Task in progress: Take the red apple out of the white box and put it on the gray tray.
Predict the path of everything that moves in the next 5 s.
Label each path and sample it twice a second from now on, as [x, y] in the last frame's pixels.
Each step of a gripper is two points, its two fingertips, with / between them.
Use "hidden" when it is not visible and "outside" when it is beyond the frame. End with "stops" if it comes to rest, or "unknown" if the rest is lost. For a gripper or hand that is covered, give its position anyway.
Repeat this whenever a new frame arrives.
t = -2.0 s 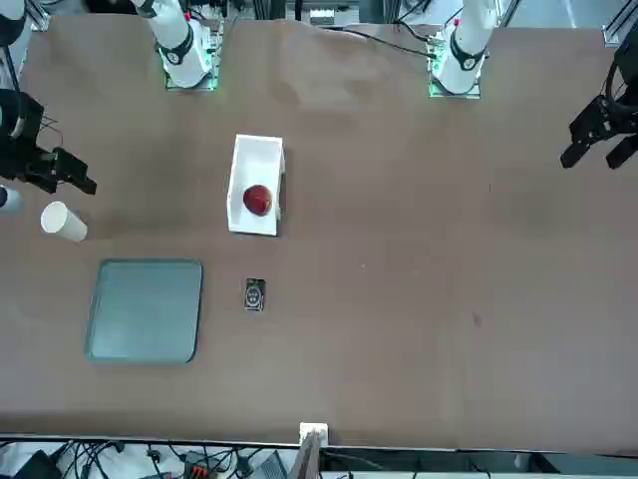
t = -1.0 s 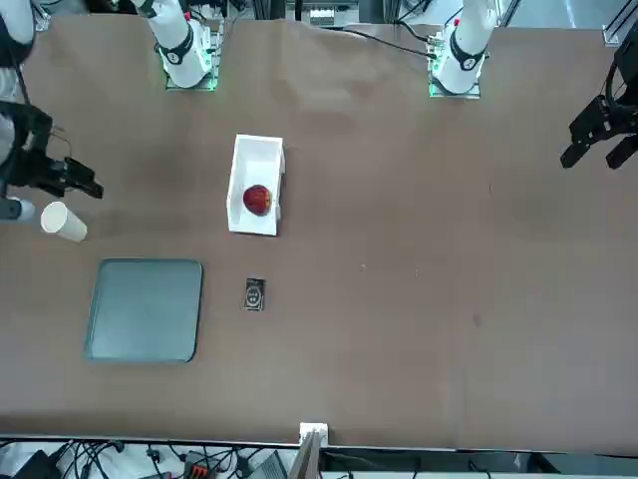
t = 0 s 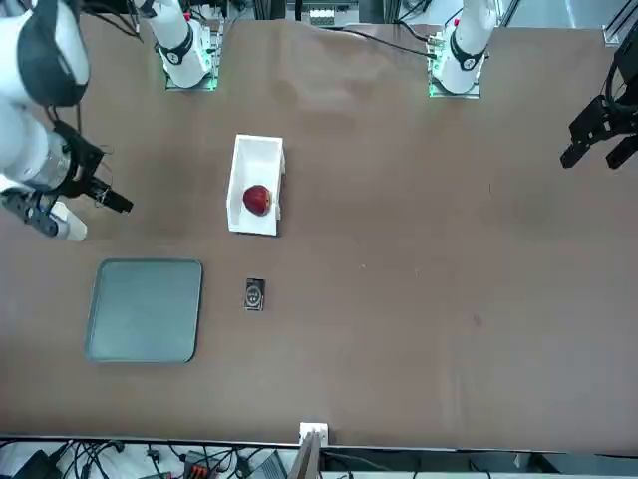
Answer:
left gripper: [129, 211]/[132, 205] [144, 199]/[149, 193] [164, 195]/[173, 191] [175, 197]/[186, 193] [175, 205]/[189, 201] [177, 209]/[192, 204] [181, 205]/[196, 204] [185, 202]/[199, 204] [198, 203]/[212, 205] [218, 211]/[231, 212] [229, 215]/[240, 215]

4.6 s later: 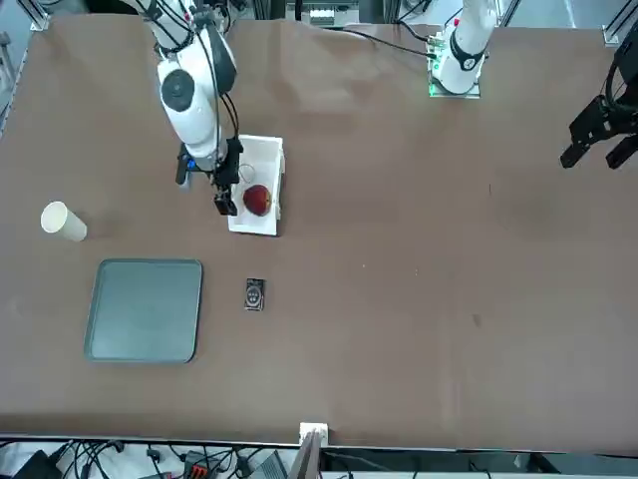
left gripper: [223, 214]/[235, 215] [230, 215]/[241, 215] [237, 217]/[247, 215] [243, 217]/[251, 213] [246, 217]/[253, 204] [247, 216]/[254, 198] [249, 215]/[256, 193] stops

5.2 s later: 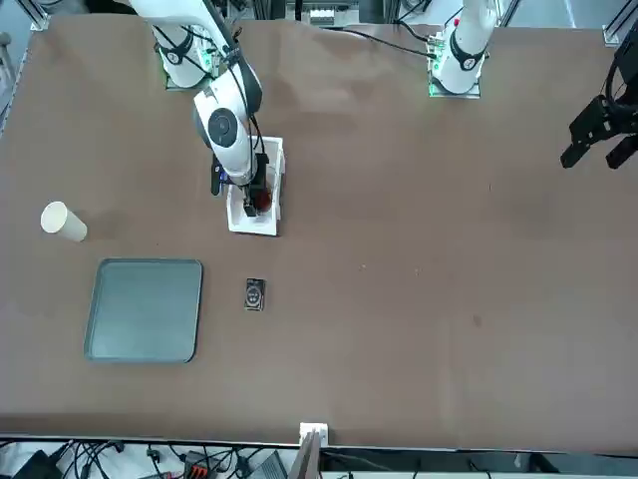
red apple: [257, 200] [257, 200] [258, 200] [260, 201] [264, 204] [262, 205] [253, 206] [239, 210] [222, 216] [191, 226] [161, 239]
left gripper: [251, 217]/[258, 190] [251, 217]/[259, 190] [252, 217]/[260, 191] [255, 217]/[262, 193] [258, 221]/[266, 197] [255, 223]/[264, 198] [244, 226]/[255, 200] [229, 231]/[240, 204] [214, 239]/[224, 210] [186, 250]/[192, 220] [161, 263]/[162, 232]

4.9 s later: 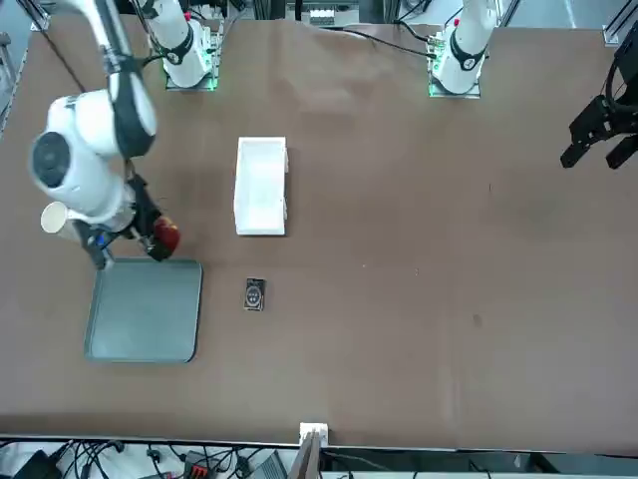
red apple: [163, 235] [154, 253] [145, 271] [137, 284] [132, 291] [135, 293] stops
left gripper: [162, 259]/[164, 228] [158, 272]/[154, 245] [153, 285]/[143, 263] [147, 294]/[135, 276] [143, 299]/[131, 282] [145, 301]/[135, 283] [139, 308]/[133, 291] [117, 307]/[116, 296] [88, 279]/[91, 271] [71, 231]/[74, 223] [70, 216]/[74, 209]

